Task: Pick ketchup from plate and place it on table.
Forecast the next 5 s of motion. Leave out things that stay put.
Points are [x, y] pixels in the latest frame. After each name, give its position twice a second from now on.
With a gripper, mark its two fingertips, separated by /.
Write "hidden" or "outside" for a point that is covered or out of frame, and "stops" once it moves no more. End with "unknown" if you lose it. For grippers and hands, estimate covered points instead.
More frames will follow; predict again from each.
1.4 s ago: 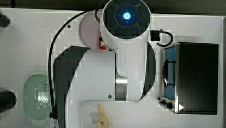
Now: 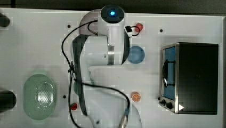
red ketchup bottle: hidden hidden hidden [105, 39] [104, 39] [104, 41] [107, 35] hidden hidden hidden hidden
gripper: [115, 54]/[100, 47] [115, 46]/[100, 44] [115, 37]/[100, 36] [113, 35]/[99, 34] [110, 34]/[100, 34] [112, 39]/[102, 38] [117, 28]/[105, 27] [133, 38]/[118, 35] [132, 64]/[121, 62] [126, 77]/[116, 75] [128, 74]/[114, 70]

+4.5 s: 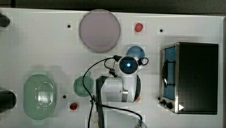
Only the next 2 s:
gripper: [126, 77]/[117, 74] [128, 74]/[114, 70] [132, 58]/[117, 50] [132, 43]/[115, 29] [133, 44]/[114, 27]

